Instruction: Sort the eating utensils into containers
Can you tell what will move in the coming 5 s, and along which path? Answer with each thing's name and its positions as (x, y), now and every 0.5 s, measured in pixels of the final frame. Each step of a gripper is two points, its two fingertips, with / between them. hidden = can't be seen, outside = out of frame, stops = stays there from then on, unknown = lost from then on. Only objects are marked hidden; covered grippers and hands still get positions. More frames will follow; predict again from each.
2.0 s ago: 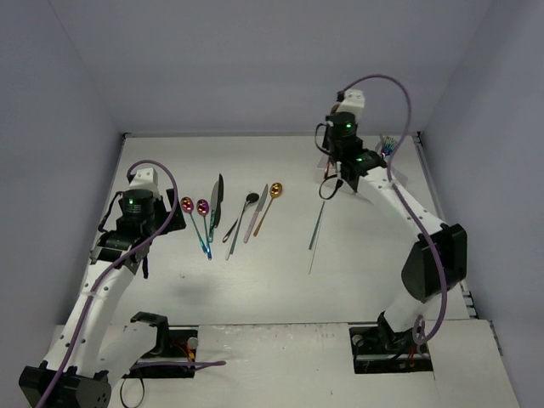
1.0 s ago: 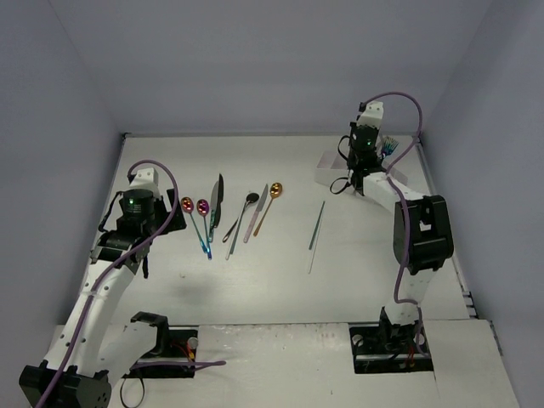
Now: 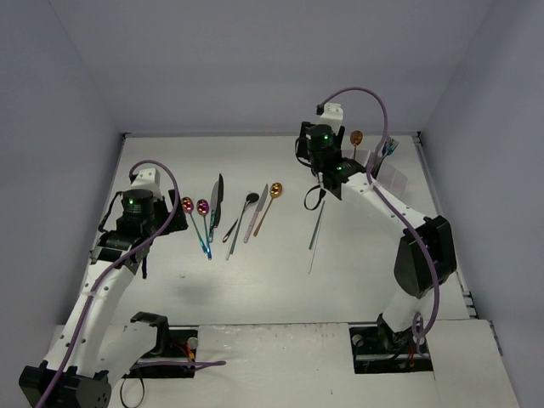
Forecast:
gold spoon: (269, 207) (269, 207) (269, 207) (273, 211) (286, 210) (288, 210) (290, 210) (306, 184) (354, 121) hidden hidden
robot's right gripper: (306, 143)/(326, 145) (278, 192)/(296, 195) (270, 199)/(285, 201) (281, 201)/(285, 201) (288, 198)/(290, 197) (287, 200)/(295, 199) (289, 202)/(291, 202) (296, 173)/(299, 172) (367, 106)/(370, 106) (364, 123)/(367, 124) (355, 144)/(367, 145)

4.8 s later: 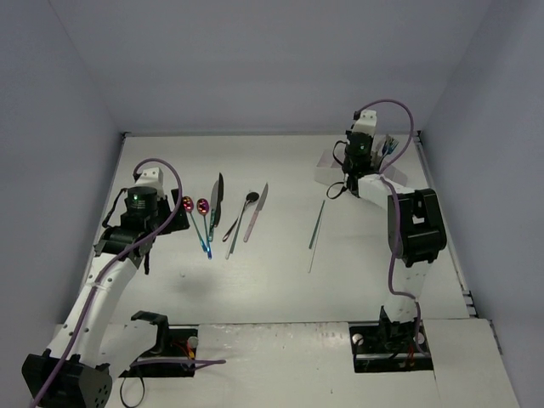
iridescent spoon: (194, 222) (194, 222) (194, 222) (194, 222) (194, 222) (192, 226) (203, 204) (216, 197) (235, 187) (254, 177) (304, 150)
robot's left gripper: (155, 221)/(184, 216) (174, 222)/(200, 220) (197, 216)/(217, 214) (181, 220)/(194, 214) (187, 223)/(195, 219) (189, 223)/(191, 223) (194, 196)/(196, 195) (212, 196)/(214, 196) (223, 195)/(226, 195) (226, 195)/(229, 196) (195, 195)/(223, 198)
robot's right gripper: (360, 138)/(364, 139) (353, 127)/(372, 131) (338, 166)/(355, 168) (329, 178)/(347, 180) (328, 179)/(346, 181) (322, 181)/(340, 182) (274, 185)/(290, 181) (234, 194)/(249, 185) (225, 187)/(238, 179) (224, 185)/(227, 183) (297, 137)/(300, 137)

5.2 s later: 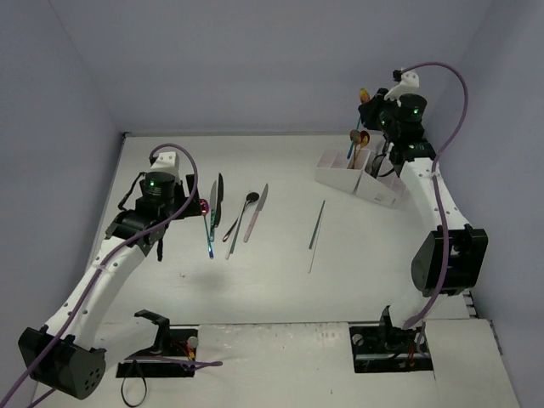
iridescent spoon: (357, 122) (355, 138) (354, 151) stops
iridescent spoon: (206, 226) (206, 226) (206, 226) (206, 226) (206, 226) (206, 226) (206, 228) (210, 221) (224, 208) (242, 204) (267, 186)
robot's left gripper: (169, 204)/(196, 201) (169, 211)/(196, 208) (169, 212)/(196, 208) (182, 221)/(205, 216) (192, 225)/(205, 220) (199, 226)/(207, 224) (203, 225)/(205, 225) (207, 207)/(209, 206) (225, 204)/(227, 204) (238, 203)/(240, 204) (234, 202)/(246, 205)
robot's right gripper: (358, 108)/(360, 108) (354, 125)/(357, 125) (352, 140)/(362, 141) (361, 127)/(379, 128) (339, 173)/(356, 175) (337, 179)/(354, 181) (333, 181)/(350, 182) (284, 190)/(300, 186) (238, 189)/(252, 181) (233, 189)/(241, 185) (242, 183)/(245, 181)

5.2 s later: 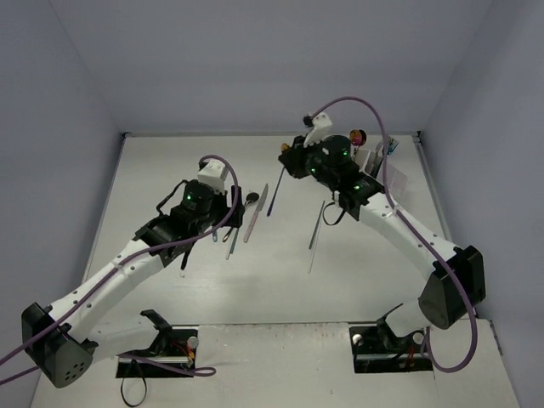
iridescent spoon: (279, 178) (343, 141) (360, 135) (359, 142) (356, 150) stops
robot's left gripper: (216, 203)/(241, 206) (165, 209)/(197, 206) (164, 211)/(196, 207) (165, 211)/(197, 207) (170, 211)/(202, 208) (205, 213)/(229, 215) (239, 209)/(248, 210) (251, 205)/(259, 206) (245, 205)/(252, 207) (244, 206)/(249, 207) (245, 203)/(247, 204)
robot's right gripper: (279, 157)/(282, 156) (355, 110)/(358, 110) (364, 117)/(368, 116) (368, 121)/(371, 120) (354, 140)/(366, 139) (355, 134)/(373, 134) (343, 181)/(359, 182) (341, 180)/(358, 182) (340, 181)/(356, 182) (339, 182)/(355, 182) (336, 183)/(352, 183)

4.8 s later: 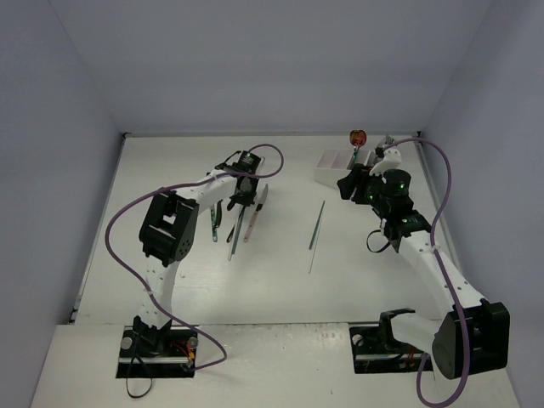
black spoon: (240, 215) (240, 195) (234, 182) (239, 180) (240, 191) (237, 201) (227, 203) (224, 199) (228, 194) (248, 182) (329, 139)
robot's left gripper: (245, 205)/(247, 205) (248, 188)/(250, 189) (235, 166)/(237, 167) (247, 169)/(249, 170) (248, 183)/(249, 184) (244, 191)/(245, 192) (234, 190)/(236, 192) (233, 186)/(235, 187) (233, 185)/(235, 186) (222, 180)/(241, 191) (184, 181)/(212, 184)
robot's right gripper: (339, 182)/(355, 182) (326, 185)/(341, 184) (314, 185)/(329, 181) (294, 181)/(307, 168) (268, 177)/(279, 159) (259, 181)/(270, 165) (245, 174)/(260, 168) (233, 172)/(249, 173) (233, 173)/(237, 174) (243, 165)/(245, 165) (355, 110)/(357, 112)

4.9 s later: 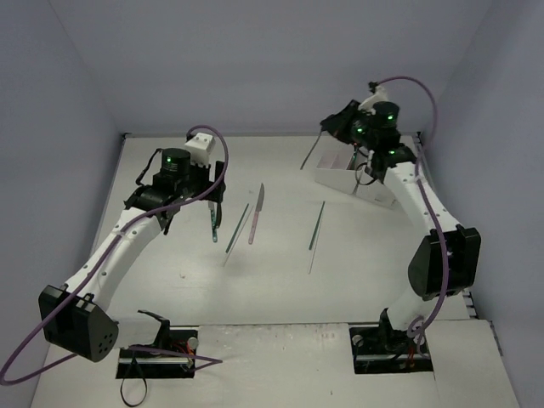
black spoon: (317, 140) (378, 134) (366, 146) (356, 149) stops
white chopstick: (315, 241) (315, 241) (315, 241) (315, 241) (315, 241) (315, 241) (315, 241) (315, 241) (315, 241) (334, 224) (354, 206)
robot's left gripper: (199, 180)/(224, 187) (173, 180)/(202, 181) (173, 181)/(201, 182) (175, 182)/(203, 183) (174, 183)/(202, 184) (162, 195)/(192, 196) (161, 199)/(191, 200) stops
robot's right gripper: (320, 123)/(322, 124) (383, 114)/(386, 116) (370, 130)/(372, 131) (355, 138)/(369, 143) (323, 188)/(339, 190) (297, 222)/(312, 223) (301, 227)/(315, 229) (318, 226)/(329, 228) (318, 231)/(328, 233) (318, 232)/(326, 233) (333, 226)/(335, 226)

